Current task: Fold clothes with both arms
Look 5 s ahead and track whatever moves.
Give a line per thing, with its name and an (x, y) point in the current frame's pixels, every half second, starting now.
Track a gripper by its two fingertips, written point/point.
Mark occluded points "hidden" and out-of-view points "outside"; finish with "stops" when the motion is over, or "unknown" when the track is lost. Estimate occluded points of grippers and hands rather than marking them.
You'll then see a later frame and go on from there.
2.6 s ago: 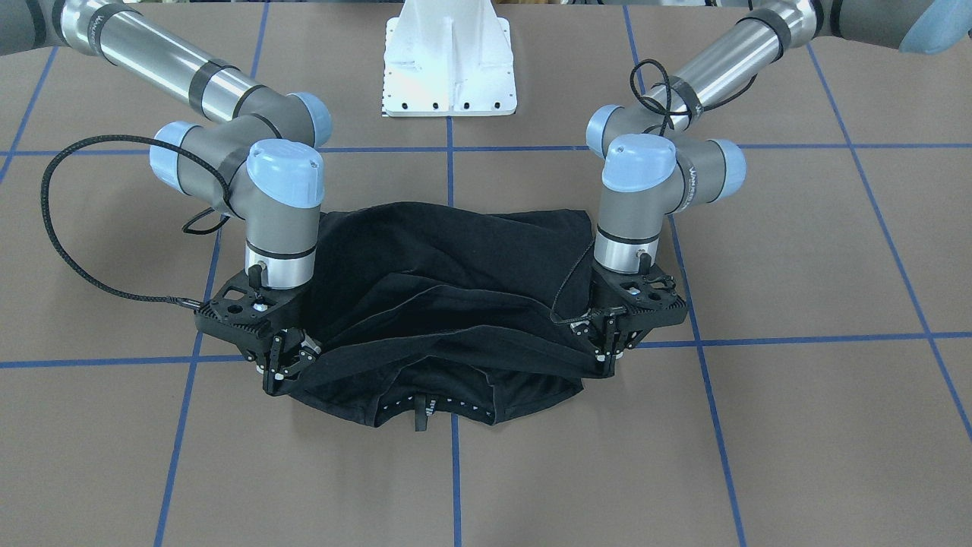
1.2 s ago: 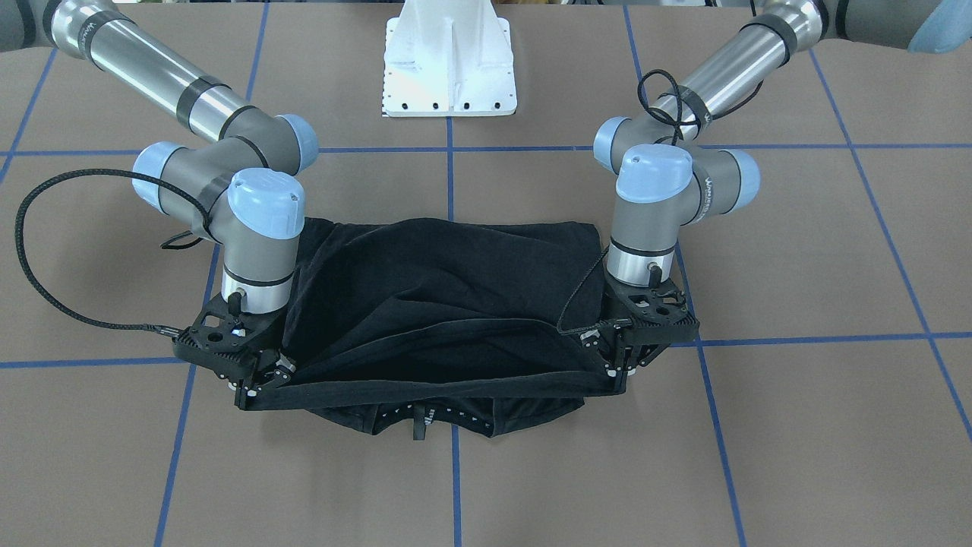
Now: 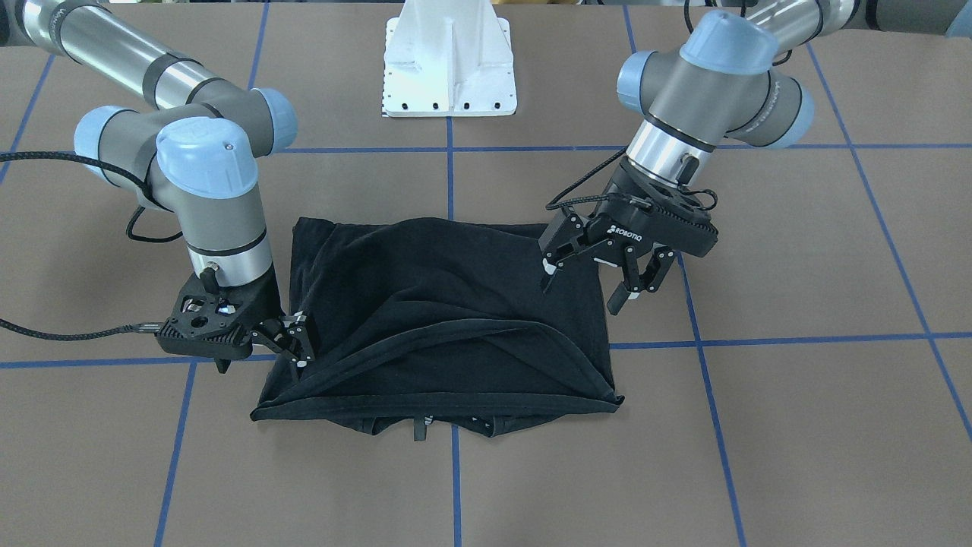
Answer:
black garment: (448, 325) (448, 325) (448, 325) (448, 325) (448, 325) (449, 325) (449, 325) (490, 339) (548, 360) (581, 382) (586, 397)
robot's left gripper: (610, 311)/(549, 292) (638, 285)/(587, 269) (623, 265)/(576, 250) (604, 249)/(561, 235) (595, 243)/(568, 233) (581, 230)/(578, 229) (582, 226)/(581, 226) (658, 287)/(658, 287) (754, 433)/(753, 432) (758, 509)/(757, 508) (809, 505)/(761, 486)
robot's right gripper: (297, 375)/(230, 369) (306, 352)/(239, 348) (306, 342)/(240, 340) (306, 342)/(240, 340) (307, 342)/(242, 339) (311, 340)/(246, 337) (316, 337)/(251, 334) (319, 335)/(254, 333) (325, 331)/(261, 330) (329, 329)/(265, 327) (361, 330)/(300, 330)

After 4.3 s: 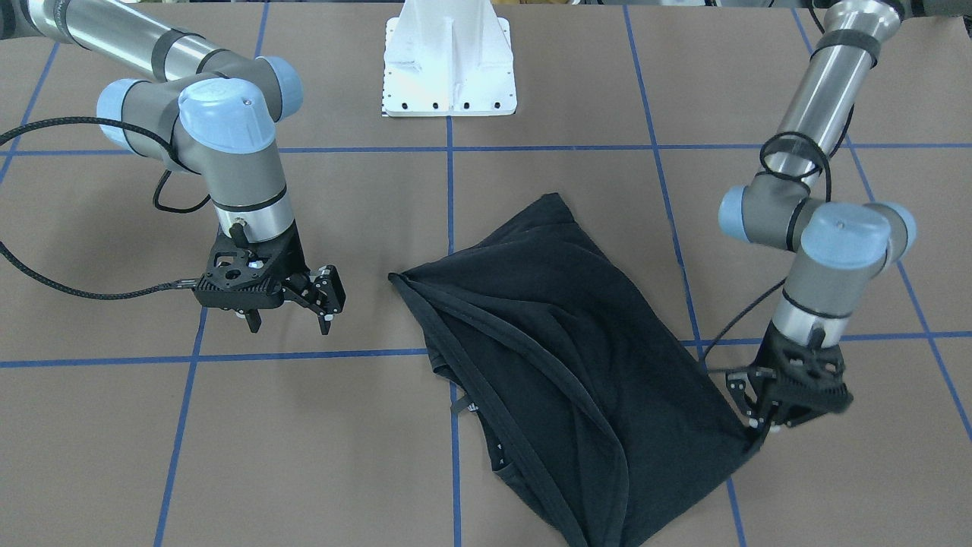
black garment: (577, 371) (585, 394) (586, 397) (586, 397) (586, 397) (587, 397) (588, 397) (556, 374) (522, 351) (515, 346) (509, 342)
robot's left gripper: (759, 492)/(758, 492) (776, 512)/(759, 507) (834, 471)/(766, 441) (835, 444)/(769, 416) (832, 442)/(767, 415) (831, 441)/(766, 414) (831, 441)/(766, 415) (830, 440)/(765, 415) (826, 440)/(762, 415) stops
robot's right gripper: (327, 330)/(263, 329) (339, 325)/(276, 324) (406, 355)/(348, 353) (488, 362)/(434, 354) (484, 360)/(437, 352) (473, 359)/(454, 356) (470, 353)/(467, 352) (456, 300)/(454, 300) (406, 261)/(403, 261) (410, 259)/(391, 259) (463, 253)/(408, 257)

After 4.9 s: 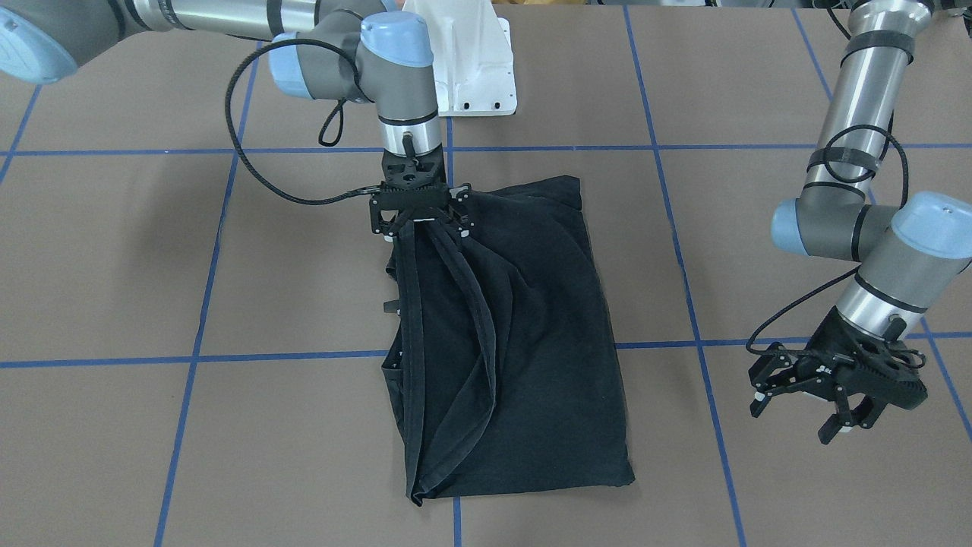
robot's left gripper: (819, 440)/(755, 414) (818, 439)/(755, 414) (819, 438)/(755, 413) (819, 438)/(755, 413) (819, 438)/(755, 413) (819, 438)/(755, 413) (819, 438)/(755, 413) (816, 437)/(753, 412) (815, 437)/(752, 412) (804, 434)/(742, 409) (797, 431)/(736, 406)
robot's right gripper: (457, 250)/(401, 254) (487, 277)/(440, 282) (482, 285)/(450, 288) (477, 285)/(462, 287) (476, 284)/(468, 285) (474, 284)/(473, 284) (458, 280)/(458, 280) (385, 269)/(384, 269) (381, 264)/(372, 265) (430, 225)/(379, 228) (435, 206)/(396, 206)

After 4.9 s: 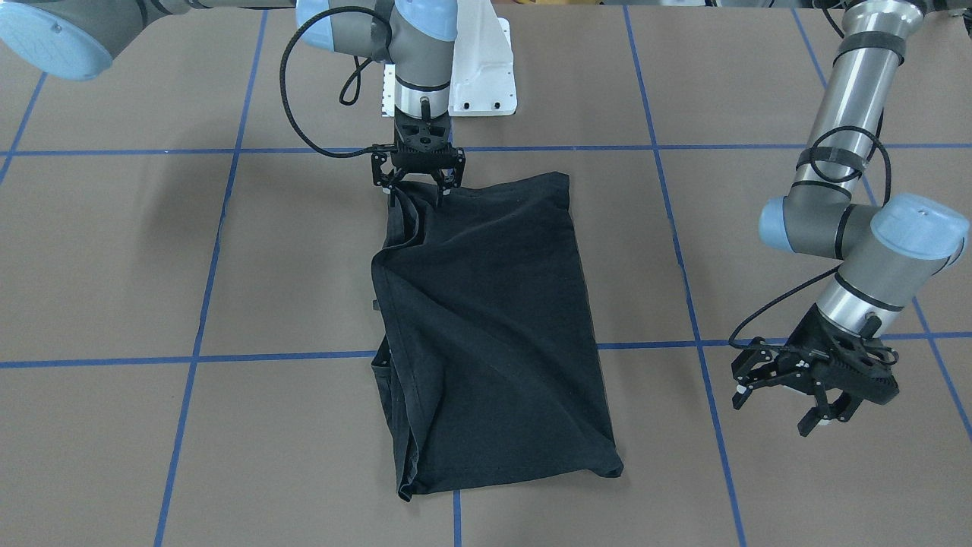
robot's left gripper: (798, 432)/(736, 406) (797, 431)/(736, 406) (797, 431)/(736, 406) (797, 431)/(736, 406) (796, 431)/(735, 406) (787, 427)/(727, 402) (674, 356)/(625, 339) (606, 248)/(567, 232) (577, 197)/(543, 183) (557, 184)/(527, 175) (533, 184)/(527, 182)
robot's right gripper: (439, 204)/(394, 204) (414, 212)/(404, 212) (408, 212)/(408, 212) (392, 206)/(392, 206) (355, 186)/(354, 186) (378, 181)/(354, 180) (399, 192)/(342, 190) (385, 182)/(330, 188) (359, 175)/(308, 186) stops

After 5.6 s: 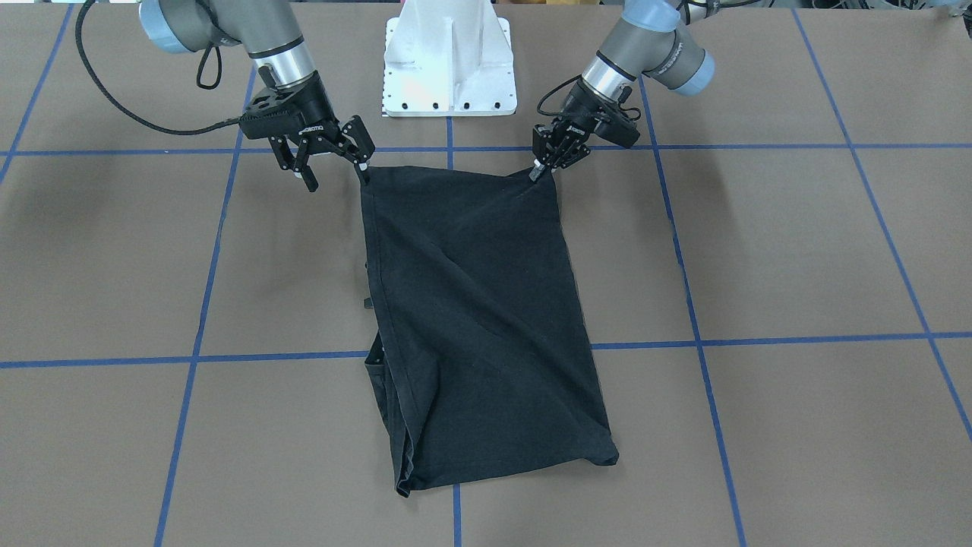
robot's right gripper: (366, 185)/(319, 191) (423, 210)/(382, 207) (439, 203)/(397, 196) (431, 196)/(388, 187) (430, 196)/(389, 187) (418, 198)/(405, 195) (410, 188)/(388, 182) (417, 185)/(373, 174) (413, 191)/(373, 180) (414, 192)/(376, 181) (415, 193)/(382, 183)

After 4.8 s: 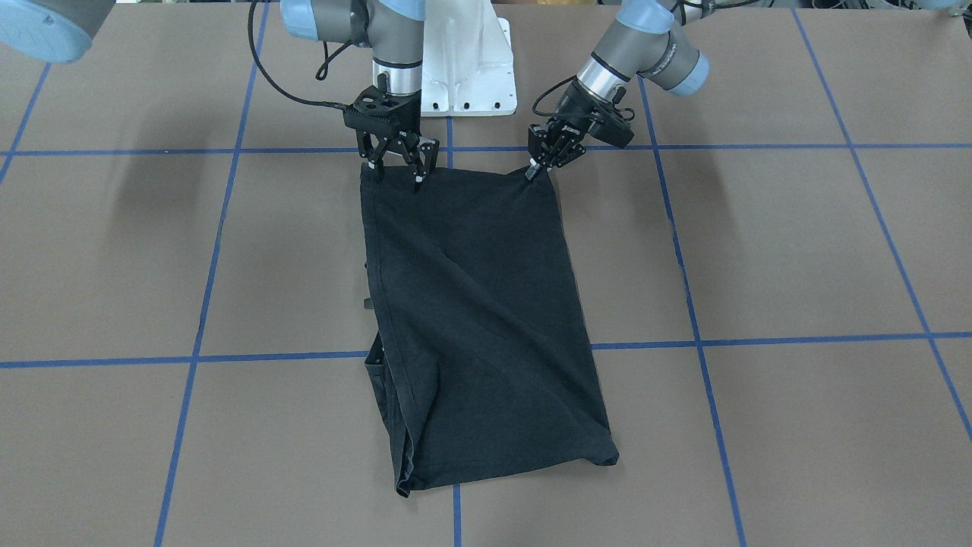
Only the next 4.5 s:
black garment: (480, 328) (480, 328) (480, 328) (480, 328) (480, 328) (480, 328) (481, 329) (476, 313) (469, 288) (461, 263)
robot's left gripper: (530, 182)/(529, 182) (530, 182)/(528, 181) (530, 182)/(528, 181) (530, 182)/(528, 181) (530, 182)/(528, 181) (530, 182)/(528, 181) (530, 182)/(528, 181) (530, 182)/(528, 181) (524, 174)/(522, 174) (506, 130)/(504, 129)
robot's right gripper: (416, 192)/(380, 182) (423, 195)/(390, 185) (422, 198)/(401, 192) (424, 199)/(391, 189) (416, 200)/(378, 189) (415, 201)/(381, 190) (419, 199)/(391, 190) (408, 196)/(403, 195) (409, 183)/(407, 183) (399, 129)/(397, 128)

